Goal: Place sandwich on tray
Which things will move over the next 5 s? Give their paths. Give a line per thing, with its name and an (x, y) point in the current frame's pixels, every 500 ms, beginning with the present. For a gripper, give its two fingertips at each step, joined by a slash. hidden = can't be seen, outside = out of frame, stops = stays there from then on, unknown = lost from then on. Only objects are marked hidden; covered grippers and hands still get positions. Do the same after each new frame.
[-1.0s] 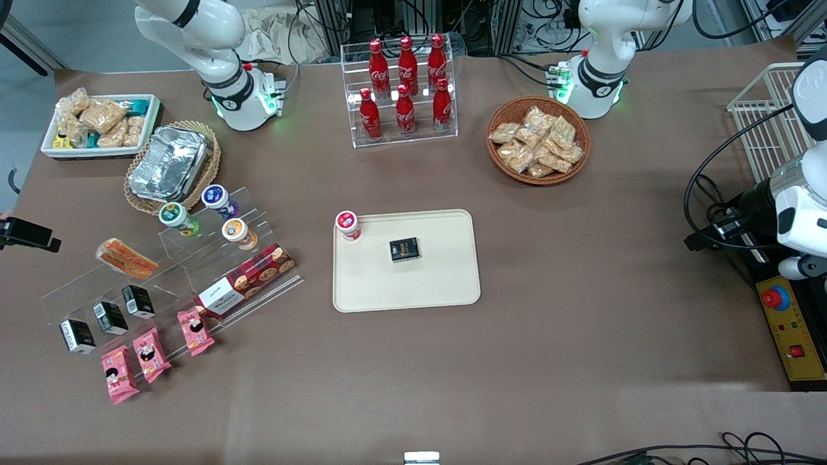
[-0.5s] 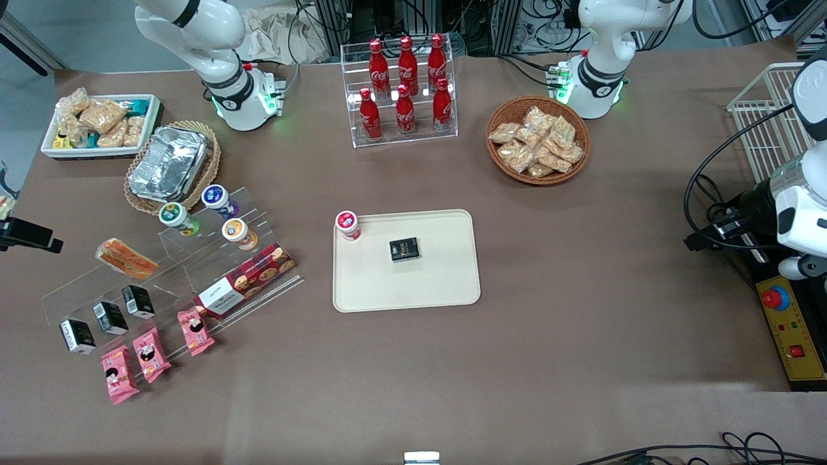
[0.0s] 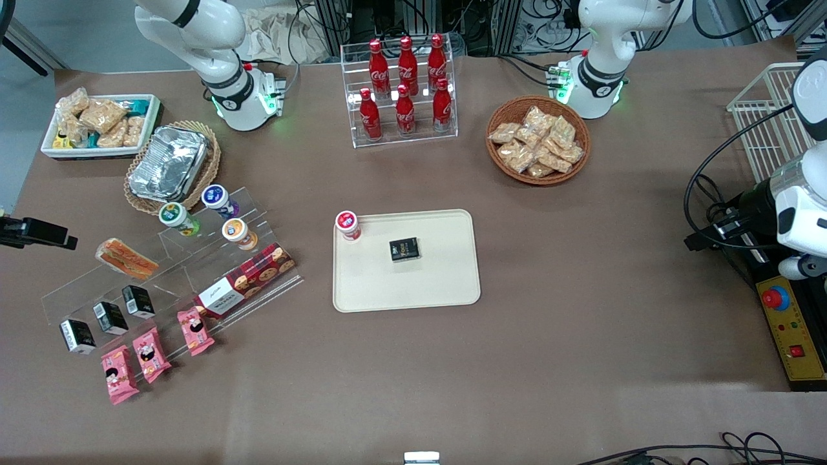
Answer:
gripper: (29, 243)/(76, 244) (39, 236)/(84, 238) (58, 226)/(102, 228) (70, 221)/(112, 224) (73, 220)/(111, 229) (77, 216)/(93, 247) (107, 224)/(109, 262) (109, 231)/(104, 266) (112, 235)/(107, 263) (115, 244)/(113, 258) (106, 255)/(104, 265)

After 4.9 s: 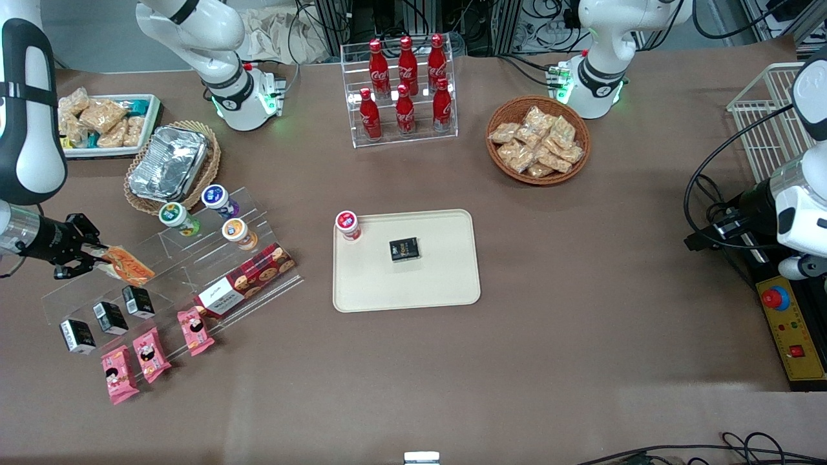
wrapped triangular sandwich: (124, 265) (114, 274) (118, 278) (164, 277) (264, 266) (348, 268) (368, 275) (381, 280) stops
gripper: (108, 253)/(106, 263) (91, 263)/(91, 273) (88, 268)/(89, 274) (144, 265)/(146, 272) (247, 252)/(252, 259) (340, 255)/(344, 261) (379, 260)/(383, 266) (378, 268)/(384, 276) (358, 261)/(378, 288) (256, 277)/(290, 296) (138, 275)/(181, 280)

